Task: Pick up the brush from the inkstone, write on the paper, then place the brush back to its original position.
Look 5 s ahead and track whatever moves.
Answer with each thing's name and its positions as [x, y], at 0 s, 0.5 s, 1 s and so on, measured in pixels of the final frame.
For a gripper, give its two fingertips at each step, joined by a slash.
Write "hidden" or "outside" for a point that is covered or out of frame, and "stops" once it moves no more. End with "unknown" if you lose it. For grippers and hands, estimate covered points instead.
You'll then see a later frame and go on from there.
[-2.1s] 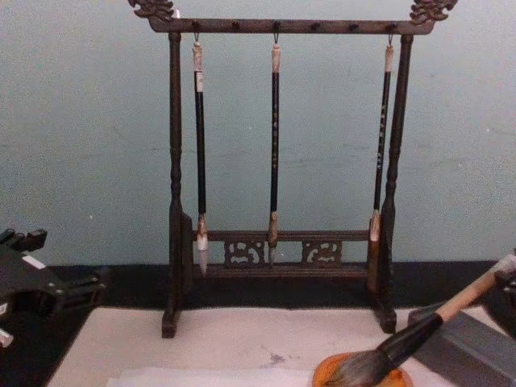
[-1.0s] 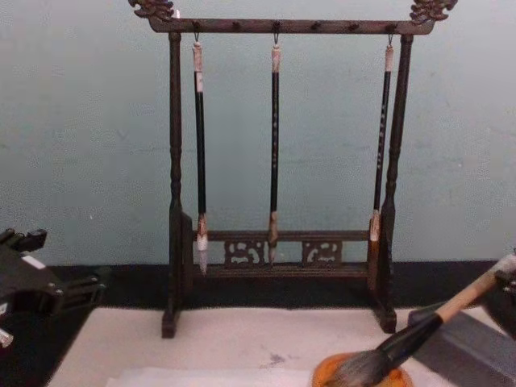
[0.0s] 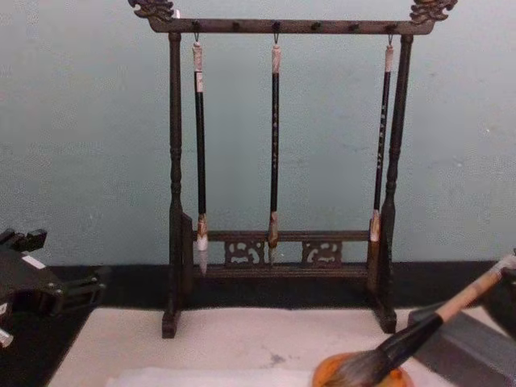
large calligraphy brush with wooden handle: [414, 334] [414, 334] [414, 334] [414, 334] [414, 334] [414, 334] [414, 334] [414, 334] [414, 334] [415, 333] [414, 317]
right gripper: [506, 276]/[514, 252] outside outside [481, 239]/[514, 270] [475, 241]/[514, 277] [472, 245]/[514, 284] [473, 248]/[514, 288] [478, 257]/[509, 284] [483, 265]/[497, 276] [483, 263]/[496, 273] [480, 238]/[493, 247]

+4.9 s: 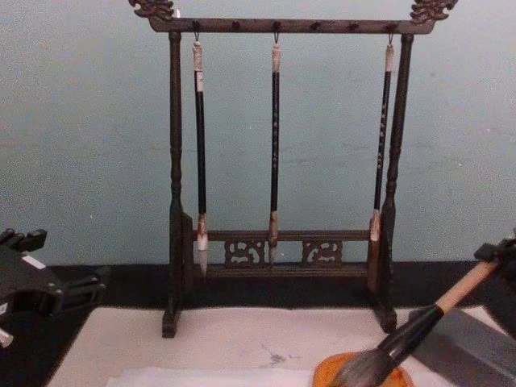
large calligraphy brush with wooden handle: [415, 328] [409, 275] [392, 254] [378, 263] [366, 300] [365, 307] [364, 314] [363, 305] [321, 297] [290, 322] [315, 326]
right gripper: [481, 252]/[495, 261] [473, 183]/[486, 191] [431, 131]/[440, 135] [401, 127]/[407, 132] [377, 169]/[375, 175] [372, 181]/[368, 187] [367, 193]/[362, 200] [368, 183]/[364, 189] [330, 169]/[325, 176] [295, 189]/[289, 197] [318, 202]/[312, 210]

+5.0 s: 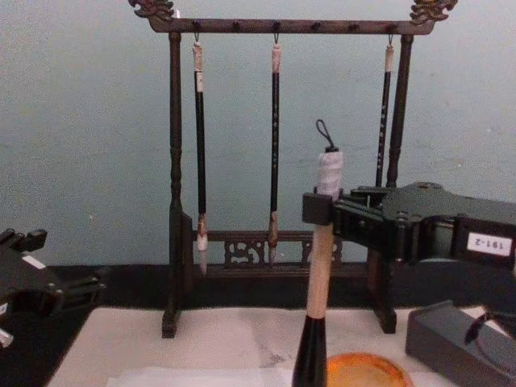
large calligraphy brush with wooden handle: [315, 326] [328, 318] [335, 264] [364, 259] [392, 253] [421, 248] [420, 278] [420, 307] [419, 319] [417, 324] [414, 323]
right gripper: [318, 202]/[312, 210] [333, 198]/[327, 205] [356, 139]/[353, 143] [401, 147]/[404, 154] [446, 156]/[454, 164] [492, 164]/[505, 174] [491, 199]/[504, 209] [490, 233]/[503, 243] [487, 247]/[500, 256] [483, 253]/[497, 262] [478, 252]/[493, 261]

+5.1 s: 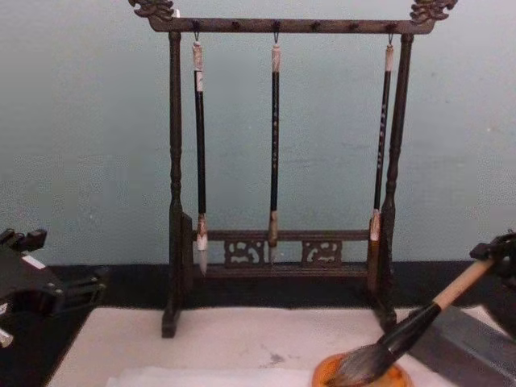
right gripper: [477, 252]/[492, 260] [477, 258]/[492, 267] [483, 264]/[497, 273] [481, 260]/[502, 276] [472, 249]/[514, 285] [471, 242]/[514, 280] [489, 244]/[514, 278] [514, 228]/[514, 248] [506, 189]/[514, 194] [470, 233]/[514, 216] [460, 280]/[514, 248]

